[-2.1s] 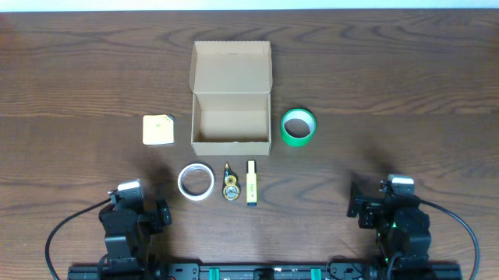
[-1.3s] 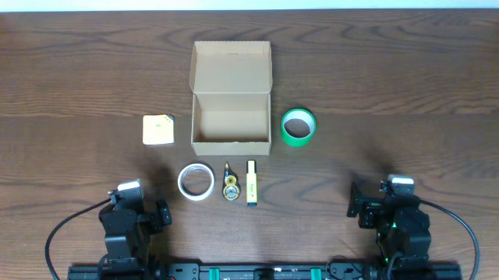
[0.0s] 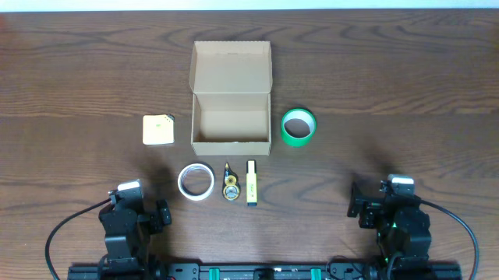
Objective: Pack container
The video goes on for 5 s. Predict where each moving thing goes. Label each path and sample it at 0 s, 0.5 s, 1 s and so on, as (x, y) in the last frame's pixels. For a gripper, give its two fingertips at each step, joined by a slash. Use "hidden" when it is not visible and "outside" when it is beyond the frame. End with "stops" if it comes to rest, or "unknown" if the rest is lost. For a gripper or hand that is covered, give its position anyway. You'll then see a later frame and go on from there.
green tape roll: (298, 127) (298, 127) (298, 127) (301, 127) (293, 105) (260, 83) (239, 111) (233, 124) stops
robot's right gripper: (355, 184)/(395, 187) (351, 150)/(392, 151) (313, 114)/(349, 112) (310, 129)/(330, 128) (322, 104)/(324, 104) (262, 66)/(263, 65) (238, 105)/(238, 103) (238, 108)/(239, 106) (236, 121)/(245, 104) (228, 121)/(237, 101) (236, 112)/(261, 91)

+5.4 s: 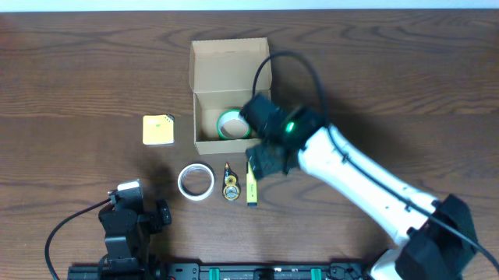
robot's right gripper: (259, 167)/(296, 156) (255, 195)/(292, 199) (245, 185)/(277, 194) (245, 183)/(269, 190) (253, 185)/(264, 188) (263, 194)/(272, 196) (261, 178)/(270, 178) (252, 106)/(259, 104) (249, 114)/(256, 112) (248, 120)/(256, 117) (232, 110)/(252, 103)

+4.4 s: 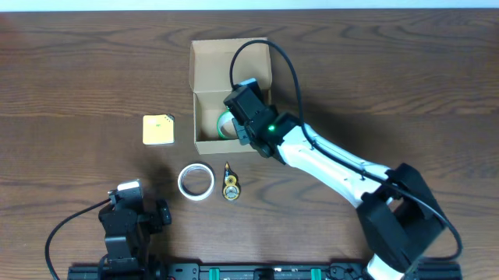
robot's right gripper: (249, 118)/(256, 116) (235, 112)/(253, 105) (255, 136)/(286, 126) (228, 191)/(266, 184) (217, 191)/(255, 194) (219, 188)/(252, 192) (221, 187)/(249, 190) (230, 190)/(246, 190) (238, 199)/(254, 199) (235, 206)/(252, 204) (235, 119)/(254, 117)

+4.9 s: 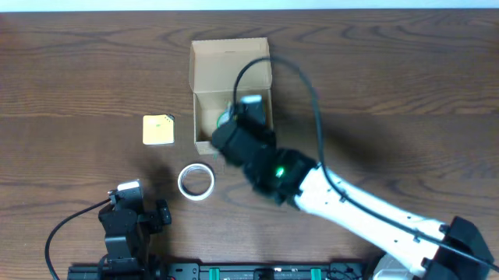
robot's left gripper: (118, 198)/(158, 192) (118, 198)/(158, 192) (118, 198)/(158, 192) (118, 198)/(158, 192) (118, 198)/(158, 192) (118, 198)/(158, 192) (118, 198)/(158, 192) (118, 198)/(158, 192) (118, 198)/(158, 192) (118, 198)/(158, 192) (120, 148)/(161, 145)
robot's right gripper: (231, 131)/(249, 129) (239, 123)/(255, 121) (236, 124)/(258, 120) (224, 109)/(249, 102) (245, 128)/(288, 113) (302, 159)/(351, 145) (337, 180)/(381, 177) (347, 192)/(387, 190) stops

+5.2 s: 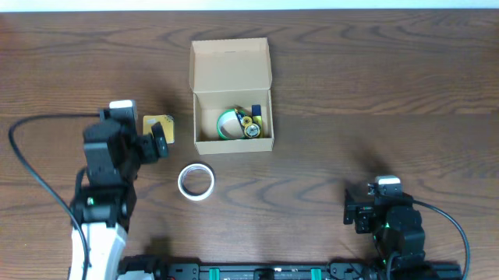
yellow sticky note pad: (158, 129) (158, 129) (158, 129) (158, 129) (161, 129) (162, 124) (150, 94) (216, 106) (225, 115) stops
robot's left gripper: (118, 127)/(160, 125) (122, 111)/(162, 108) (132, 121)/(169, 120) (136, 126)/(170, 126) (147, 134)/(180, 135) (150, 127)/(176, 128) (136, 95)/(165, 95) (223, 106)/(248, 116) (216, 119)/(241, 123) (215, 112)/(247, 117) (191, 99)/(231, 101)

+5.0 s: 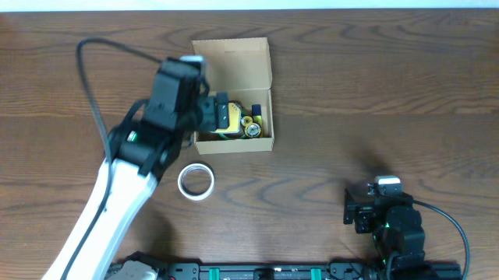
white tape roll: (196, 181) (196, 181) (196, 181) (196, 181) (198, 182) (204, 169) (217, 144) (234, 119) (241, 110) stops
robot's left gripper: (191, 99)/(231, 101) (171, 181)/(197, 160) (175, 206)/(191, 177) (189, 213)/(201, 190) (195, 205)/(195, 204) (196, 185)/(197, 184) (207, 114)/(209, 114) (226, 114)/(227, 113) (223, 118)/(240, 113) (209, 98)/(245, 90) (150, 100)/(193, 83)

